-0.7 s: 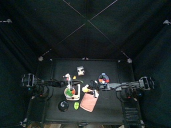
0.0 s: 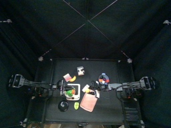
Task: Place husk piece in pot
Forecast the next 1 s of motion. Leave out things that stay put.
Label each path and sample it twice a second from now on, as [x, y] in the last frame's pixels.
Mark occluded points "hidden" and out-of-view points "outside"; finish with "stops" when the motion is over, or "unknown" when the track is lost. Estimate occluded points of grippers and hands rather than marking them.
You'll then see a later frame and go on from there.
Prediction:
green corn husk piece: [73, 88] [70, 90] [69, 91]
robot's left gripper: [72, 89] [68, 91] [68, 91]

